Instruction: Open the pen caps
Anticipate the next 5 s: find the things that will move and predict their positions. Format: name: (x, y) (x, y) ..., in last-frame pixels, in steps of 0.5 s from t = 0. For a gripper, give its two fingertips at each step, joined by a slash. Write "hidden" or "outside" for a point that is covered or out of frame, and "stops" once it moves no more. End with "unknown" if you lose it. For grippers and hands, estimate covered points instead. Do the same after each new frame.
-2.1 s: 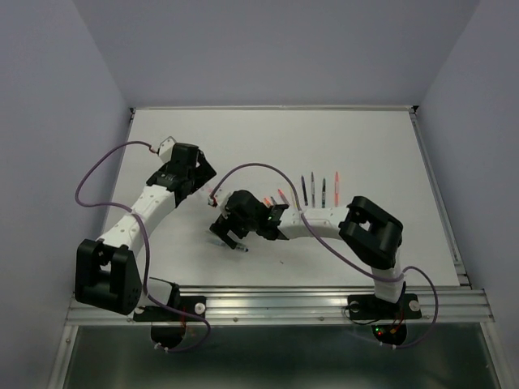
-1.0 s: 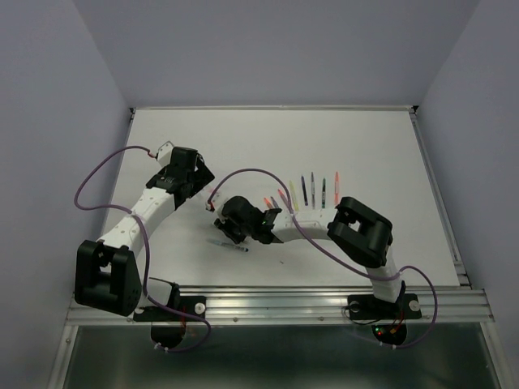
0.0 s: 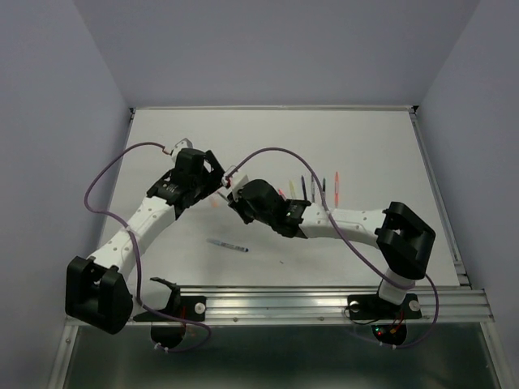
grey pen with green tip: (233, 204) (238, 202) (240, 200) (239, 199) (238, 199) (251, 199) (271, 232) (277, 217) (281, 208) stops
translucent grey pen cap: (221, 194) (227, 190) (231, 187) (230, 186) hidden hidden hidden hidden hidden (234, 194) (235, 193)
robot's left gripper: (205, 191)/(227, 177) (216, 187)/(232, 177) (222, 184)/(230, 179) (228, 180)/(230, 179) (229, 178)/(230, 177) (237, 174)/(238, 172) (213, 144)/(214, 143) (215, 192)/(216, 191) (214, 197)/(222, 192) (205, 199)/(227, 187) (194, 186)/(215, 171)
robot's right gripper: (234, 205)/(234, 205) (236, 199)/(237, 199) (238, 196)/(239, 196) (237, 195)/(237, 195) (232, 195)/(239, 190) (244, 199)/(245, 199) (266, 231)/(267, 230) (280, 201)/(281, 200) (275, 200)/(285, 195) (255, 210)/(274, 194) (226, 258)/(235, 234)

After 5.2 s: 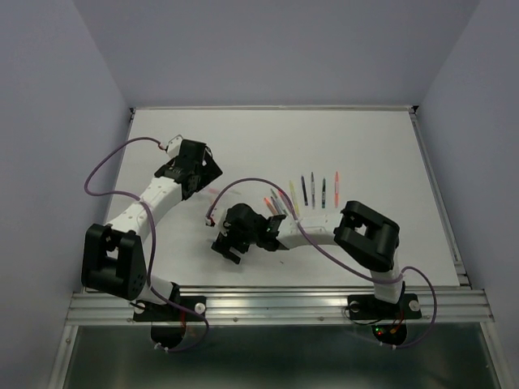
blue pen: (228, 245) hidden (251, 200) (249, 199) (246, 197) (244, 196) (250, 194) (257, 196) (265, 223) (282, 230) (297, 206)
translucent blue pen cap: (213, 241) hidden (242, 189) (241, 187) (239, 185) hidden hidden (249, 183) (252, 187) hidden (230, 202)
robot's left gripper: (194, 188)/(215, 173) (197, 186)/(218, 171) (215, 187)/(238, 175) (222, 186)/(244, 175) (237, 179)/(240, 178) (237, 180)/(240, 178) (234, 171)/(238, 169) (246, 181)/(249, 179) (198, 140)/(200, 137) (209, 150)/(212, 148) (226, 197)/(229, 195)
robot's right gripper: (223, 256)/(232, 235) (235, 244)/(236, 242) (245, 204)/(247, 203) (245, 197)/(247, 196) (242, 194)/(244, 193) (236, 196)/(247, 190) (240, 192)/(240, 192) (253, 201)/(254, 201) (258, 251)/(258, 250) (276, 229)/(277, 229) (294, 203)/(296, 203)

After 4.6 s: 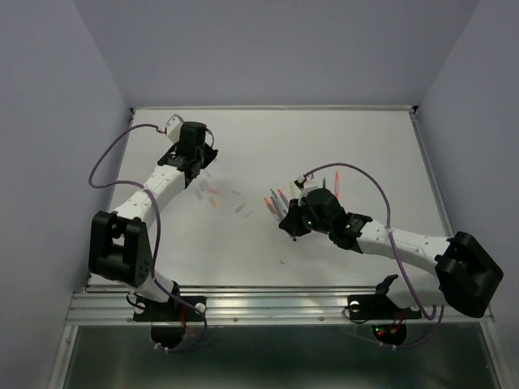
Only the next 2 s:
blue pen: (285, 224) (298, 203) (294, 205) (290, 206) (287, 207)
yellow pen: (294, 198) (294, 198) (297, 198) (301, 198) (304, 199)
robot's left gripper: (210, 154)/(212, 152) (226, 198)/(229, 196) (223, 207)/(231, 203) (216, 205)/(236, 195) (204, 180)/(228, 167)
robot's right gripper: (278, 226)/(279, 226) (295, 203)/(296, 202) (291, 202)/(298, 200) (285, 193)/(309, 188) (307, 180)/(334, 183)

